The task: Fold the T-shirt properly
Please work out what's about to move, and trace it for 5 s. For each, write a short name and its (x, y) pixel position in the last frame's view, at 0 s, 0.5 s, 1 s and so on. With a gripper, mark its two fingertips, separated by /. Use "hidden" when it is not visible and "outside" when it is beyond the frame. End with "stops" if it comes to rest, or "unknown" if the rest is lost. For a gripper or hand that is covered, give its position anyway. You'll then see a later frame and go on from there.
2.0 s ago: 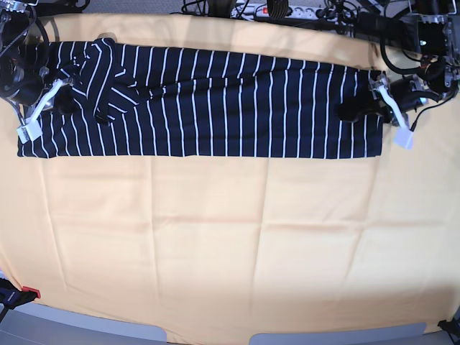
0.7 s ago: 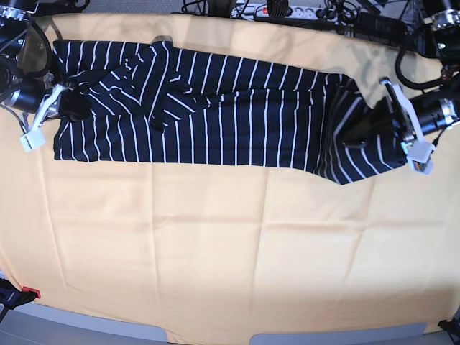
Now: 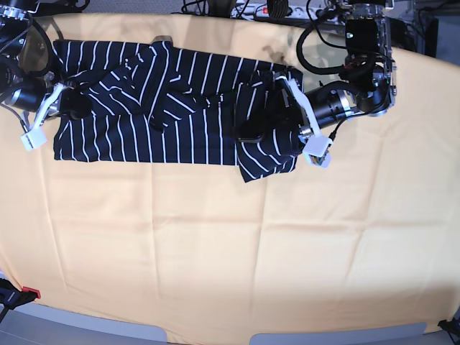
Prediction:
robot's left gripper: (245, 140)/(244, 139) (221, 125)/(207, 102) (195, 139)/(185, 122) (288, 149)/(288, 148) (239, 105)/(239, 105) (218, 97)/(218, 96) (262, 107)/(262, 107) (287, 113)/(287, 112) stops
robot's right gripper: (91, 115)/(87, 117) (92, 116)/(88, 118) (92, 116)/(88, 118) (92, 116)/(87, 118) (91, 116)/(87, 118) (91, 116)/(87, 118) (85, 149)/(77, 154) (41, 116)/(23, 121) (71, 101)/(59, 100) (108, 100)/(97, 103) (66, 103)/(52, 103)

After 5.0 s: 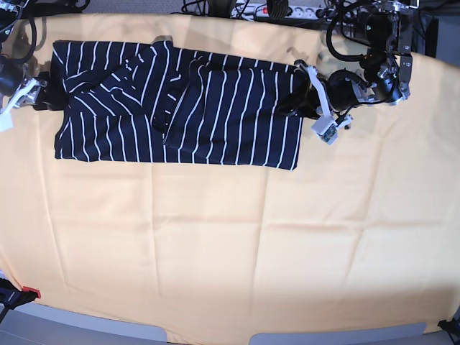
navy T-shirt with white stripes: (173, 106) (173, 106) (167, 104) (139, 102) (113, 111) (153, 109) (180, 109) (199, 104) (207, 101) (207, 101) (205, 97)
robot's left gripper: (285, 112)/(285, 112) (286, 112)/(285, 112) (285, 112)/(285, 112) (309, 138)/(308, 138) (321, 126)/(321, 126) (319, 121)/(319, 121) (319, 121)/(319, 121) (319, 121)/(319, 121) (282, 92)/(282, 91) (231, 37)/(231, 37) (241, 54)/(241, 54)
robot's right gripper: (66, 103)/(52, 103) (89, 108)/(79, 107) (100, 95)/(98, 95) (49, 107)/(47, 108) (48, 126)/(44, 127) (162, 110)/(158, 113) (236, 87)/(218, 116) (251, 113)/(234, 148) (169, 178)/(169, 179) (167, 177)/(167, 178) (160, 151)/(159, 152)

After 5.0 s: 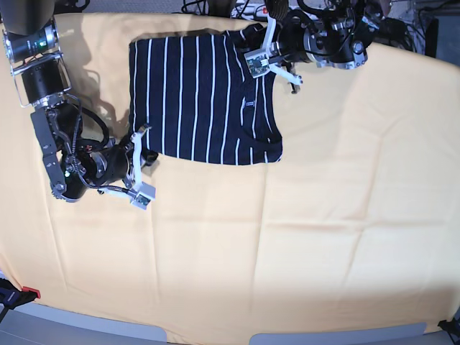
navy T-shirt with white stripes: (205, 97) (194, 125) (203, 134) (203, 134) (211, 119) (213, 115) stops
robot's left gripper: (241, 54)/(241, 54) (250, 133)/(250, 132) (288, 195)/(288, 195) (303, 193)/(303, 193) (317, 190)/(317, 190) (313, 177)/(313, 177) (322, 144)/(322, 144) (351, 79)/(351, 79) outside outside outside
robot's right gripper: (160, 151)/(159, 152) (148, 143)/(148, 144) (125, 126)/(124, 127) (122, 134)/(121, 135) (157, 67)/(157, 68) (144, 83)/(143, 84) (83, 136)/(82, 137) (52, 71)/(51, 71) outside outside outside

